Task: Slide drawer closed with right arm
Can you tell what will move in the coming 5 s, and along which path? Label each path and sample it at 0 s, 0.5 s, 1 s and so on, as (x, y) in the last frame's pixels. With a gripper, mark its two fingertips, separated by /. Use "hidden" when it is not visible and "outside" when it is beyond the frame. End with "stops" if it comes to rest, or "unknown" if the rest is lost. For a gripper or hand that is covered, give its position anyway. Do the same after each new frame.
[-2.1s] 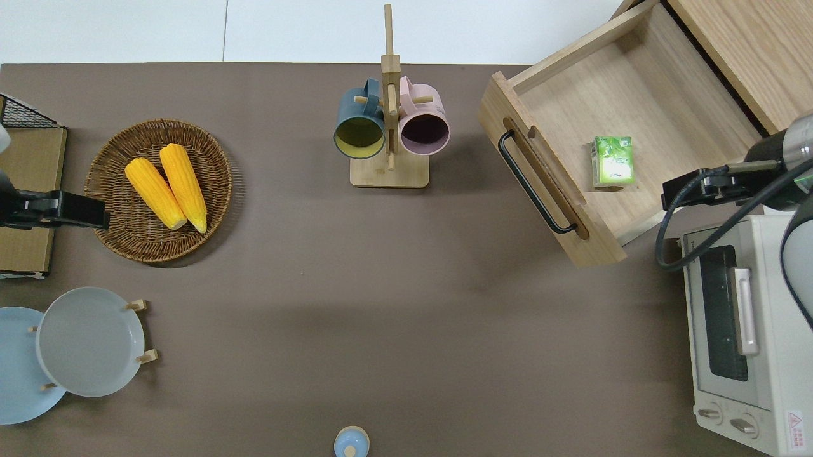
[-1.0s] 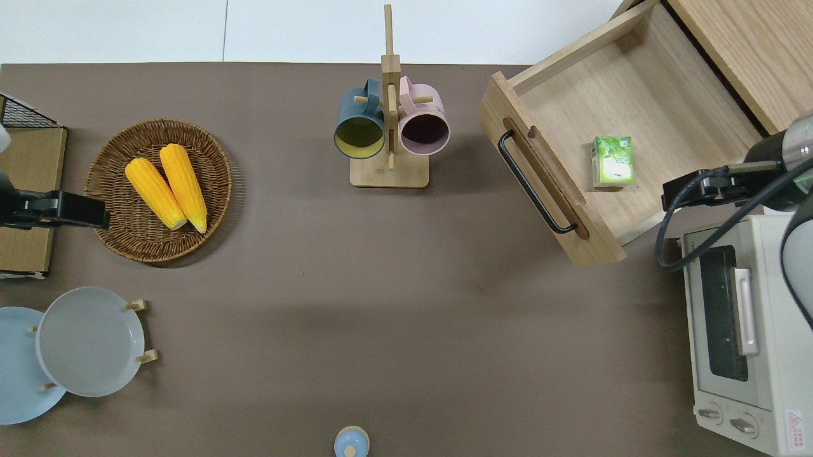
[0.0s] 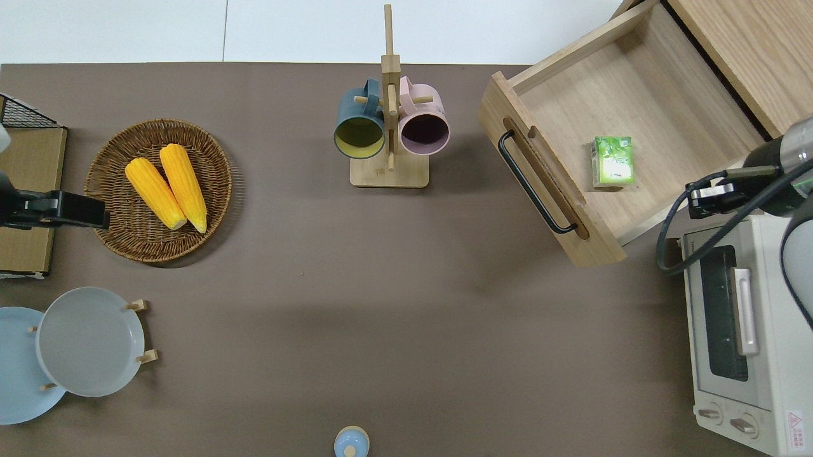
wooden drawer with black handle: (615, 137) (615, 137) (615, 137) (615, 137) (615, 137) (615, 137) (615, 137) (615, 137) (628, 130) (643, 122) (663, 110)
right gripper: (690, 198)/(691, 209) (661, 211)/(663, 223) (633, 225)/(635, 236) (569, 229)/(573, 240) (525, 213)/(531, 224) (518, 201)/(524, 211) (523, 190)/(530, 200) (529, 178)/(536, 189) (546, 169)/(552, 179) (563, 160)/(569, 170) (584, 149)/(591, 159)

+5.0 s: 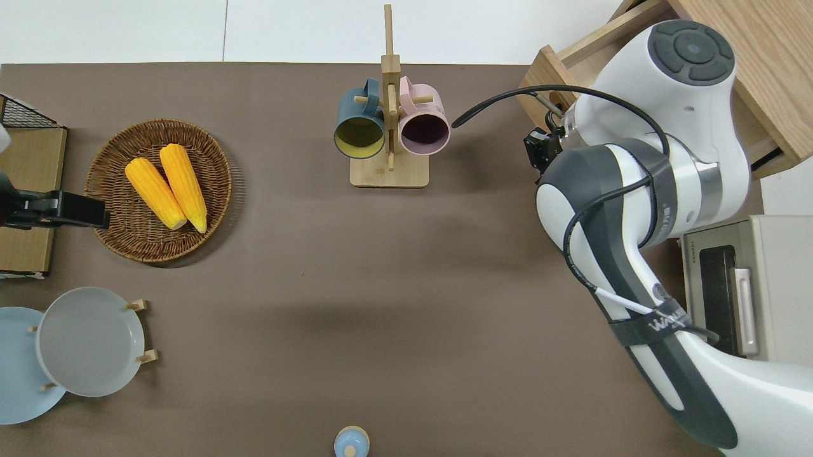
wooden drawer with black handle: (663, 110) (682, 98) (699, 88) (718, 78) (734, 69) (745, 62) (754, 57) stops
right gripper: (584, 149)/(591, 159) (605, 136)/(612, 147) (624, 126)/(631, 136) (645, 114)/(652, 124) (663, 104)/(670, 114) (677, 98)/(683, 108) (686, 93)/(693, 103) (689, 91)/(695, 102) (686, 99)/(692, 109) (677, 117)/(683, 128) (668, 136)/(674, 146)

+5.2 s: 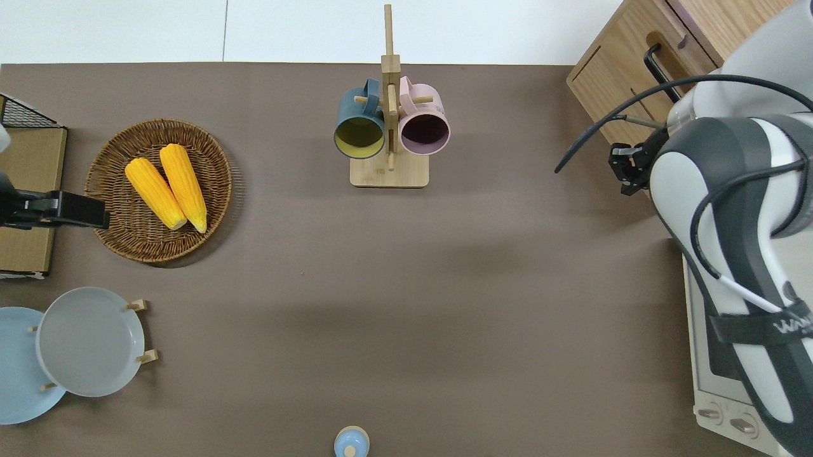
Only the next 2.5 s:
right gripper: (664, 143)/(671, 154) (686, 183)/(691, 193) (688, 206)/(692, 218) (681, 214)/(683, 225) (671, 217)/(673, 229) (662, 218)/(663, 231)

